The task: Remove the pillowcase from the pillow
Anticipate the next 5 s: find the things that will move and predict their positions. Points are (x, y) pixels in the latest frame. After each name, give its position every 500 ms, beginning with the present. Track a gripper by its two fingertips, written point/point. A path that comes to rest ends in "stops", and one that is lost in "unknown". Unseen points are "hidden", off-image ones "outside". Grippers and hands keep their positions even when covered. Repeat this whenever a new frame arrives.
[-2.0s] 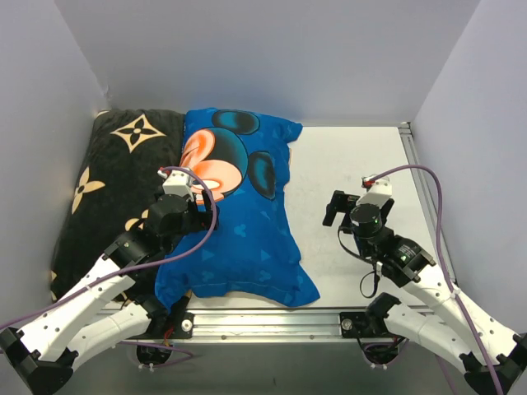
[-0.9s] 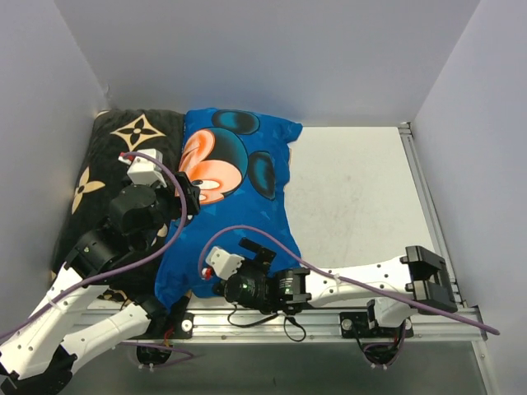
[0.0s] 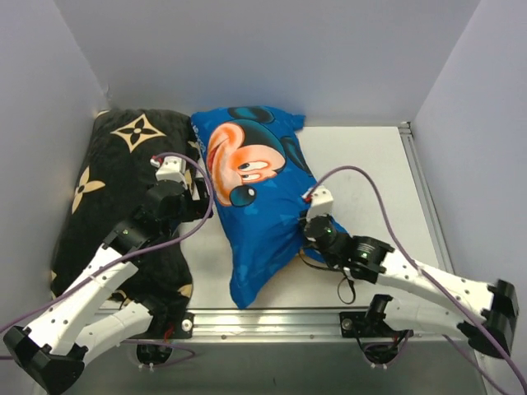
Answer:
blue and yellow Mickey pillowcase: (262, 193) (284, 201) (290, 202) (297, 201) (288, 202) (272, 190) (284, 177) (288, 171) (304, 167) (319, 161) (319, 160)
robot's left gripper: (180, 201)/(210, 199) (209, 199)/(231, 192) (231, 187)/(248, 179) (248, 166)/(248, 166) (250, 152)/(250, 152) (287, 151)/(287, 151) (304, 138)/(305, 138) (308, 137)/(329, 139) (282, 116)/(310, 121) (206, 146)/(233, 138) (183, 168)/(206, 153)
robot's right gripper: (301, 226)/(304, 225) (324, 226)/(328, 226) (330, 228)/(334, 228) (333, 224)/(337, 224) (344, 216)/(348, 216) (348, 215)/(351, 217) (358, 183)/(378, 202) (364, 165)/(386, 185) (303, 176)/(333, 181) (265, 164)/(296, 163) (232, 152)/(260, 149)

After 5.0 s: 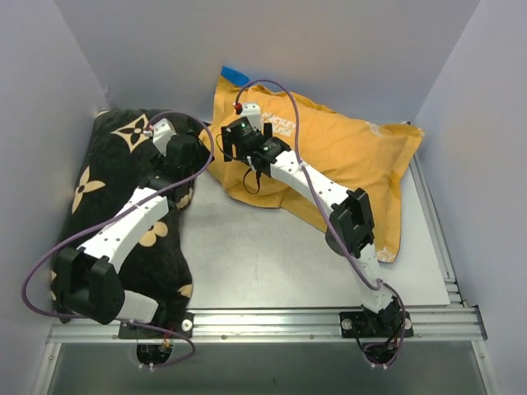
blue and yellow Mickey pillowcase: (319, 160) (318, 164) (326, 173) (326, 173) (319, 177) stops
robot's left gripper: (182, 167)/(205, 152) (190, 174)/(213, 161) (243, 192)/(267, 190) (246, 199)/(246, 199) (210, 208)/(221, 205) (253, 191)/(283, 190) (250, 196)/(254, 196) (219, 218)/(219, 218) (232, 223)/(232, 223) stops
robot's right gripper: (232, 153)/(260, 150) (271, 181)/(273, 181) (309, 200)/(314, 201) (324, 194)/(325, 195) (322, 195)/(324, 196) (314, 199)/(316, 199) (318, 196)/(319, 196) (323, 195)/(325, 196) (303, 199)/(317, 201) (252, 200)/(279, 194) (247, 215)/(270, 207)

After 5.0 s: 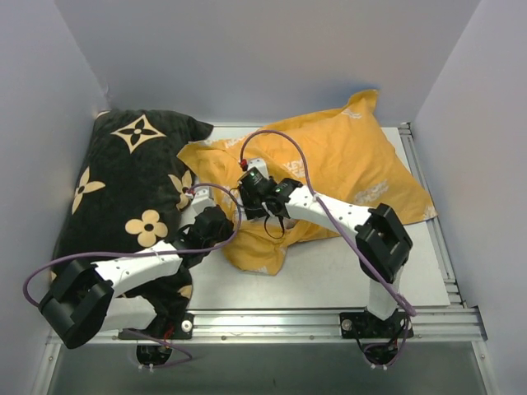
blue and yellow Mickey pillowcase: (316, 179) (311, 177) (315, 173) (320, 177) (327, 180) (333, 181) (333, 181) (335, 183) (335, 187) (349, 206) (357, 215)
white pillow: (315, 176) (318, 173) (327, 167) (333, 170) (333, 178) (331, 185) (331, 185) (330, 186) (327, 190) (329, 205) (330, 212)
robot's left gripper: (232, 223)/(232, 223) (245, 215)/(245, 215) (259, 227)/(259, 227) (257, 242)/(257, 242) (250, 233)/(252, 233) (240, 226)/(261, 227) (244, 200)/(268, 204) (225, 194)/(226, 194) (232, 208)/(232, 208) (249, 180)/(250, 180) (231, 153)/(254, 146)
robot's right gripper: (251, 212)/(265, 208) (266, 187)/(269, 187) (277, 175)/(280, 177) (288, 157)/(291, 158) (312, 200)/(314, 201) (310, 213)/(312, 214) (309, 213)/(311, 213) (325, 211)/(327, 212) (339, 212)/(341, 213) (341, 206)/(343, 207) (299, 206)/(301, 206)

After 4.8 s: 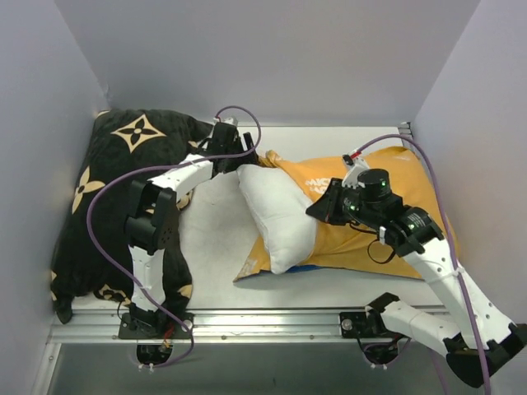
blue and yellow Mickey pillowcase: (358, 219) (356, 208) (338, 204) (336, 205) (334, 203) (333, 205) (330, 204) (326, 203) (330, 199) (331, 200) (331, 205)
white pillow: (331, 215) (328, 207) (316, 197) (313, 196) (313, 194) (312, 193) (307, 191) (302, 189) (291, 172) (285, 171) (280, 187)
robot's left gripper: (239, 167)/(259, 162) (209, 143)/(234, 132) (213, 212)/(235, 201) (226, 215)/(239, 199) (234, 205)/(245, 191) (244, 190)/(244, 190) (230, 187)/(230, 187) (227, 187)/(227, 187) (214, 164)/(214, 164) (205, 170)/(205, 170) (210, 230)/(223, 222)
robot's right gripper: (307, 210)/(310, 210) (281, 195)/(283, 195) (259, 174)/(261, 175) (253, 175)/(255, 176) (253, 175)/(255, 176) (246, 177)/(258, 180) (289, 192)/(316, 193) (318, 200)/(328, 201) (362, 187)/(364, 188) (375, 184)/(376, 185) (335, 174)/(356, 179)

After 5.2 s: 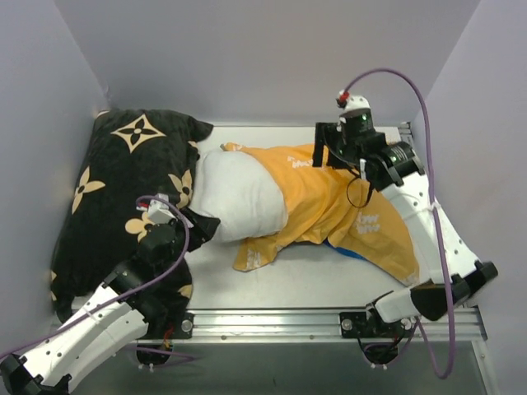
blue and yellow Mickey pillowcase: (331, 207) (331, 209) (337, 210) (343, 211) (347, 212) (333, 214) (300, 216) (294, 216) (305, 209) (322, 198) (324, 205)
white pillow: (278, 196) (279, 199) (283, 203) (288, 207) (290, 208) (270, 203) (231, 192) (221, 185) (223, 174) (227, 166) (227, 173)
robot's left gripper: (203, 228)/(218, 219) (199, 181)/(221, 167) (232, 197)/(240, 192) (252, 199)/(252, 199) (250, 199)/(250, 199) (220, 192)/(220, 192) (174, 172)/(174, 172) (179, 162)/(179, 162) (183, 147)/(183, 147) (158, 133)/(158, 133) (154, 141)/(154, 141)
robot's right gripper: (314, 156)/(341, 156) (269, 156)/(295, 148) (269, 181)/(289, 174) (265, 163)/(290, 156) (276, 164)/(281, 163) (328, 153)/(330, 153) (305, 142)/(326, 145) (292, 183)/(325, 180) (313, 193)/(315, 193) (361, 187)/(363, 188) (368, 189)/(370, 190)

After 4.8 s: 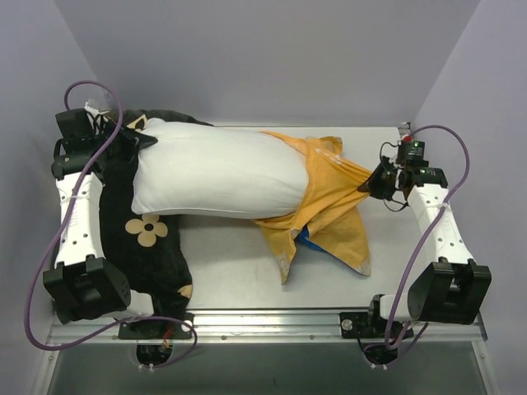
blue and yellow Mickey pillowcase: (324, 202) (324, 208) (317, 223) (316, 224) (314, 222) (314, 222) (314, 223) (318, 235) (317, 237) (313, 232) (310, 227)
white pillow: (226, 172) (228, 174) (228, 176) (230, 181) (220, 181) (220, 182) (222, 182) (225, 189) (223, 194) (220, 184) (216, 177)
robot's left gripper: (152, 139)/(152, 139) (166, 139)/(166, 139) (183, 149)/(208, 141) (194, 164)/(226, 164) (201, 156)/(235, 159) (217, 159)/(244, 165) (236, 167)/(236, 167) (243, 174)/(243, 174) (243, 178)/(243, 178) (245, 174)/(245, 174) (213, 163)/(213, 163)
robot's right gripper: (362, 189)/(364, 190) (357, 192)/(359, 193) (311, 225)/(313, 225) (311, 226)/(313, 226) (304, 222)/(306, 223) (303, 222)/(305, 223) (302, 221)/(305, 222) (295, 156)/(323, 158) (279, 173)/(298, 171) (313, 162)/(315, 163) (343, 157)/(345, 158)

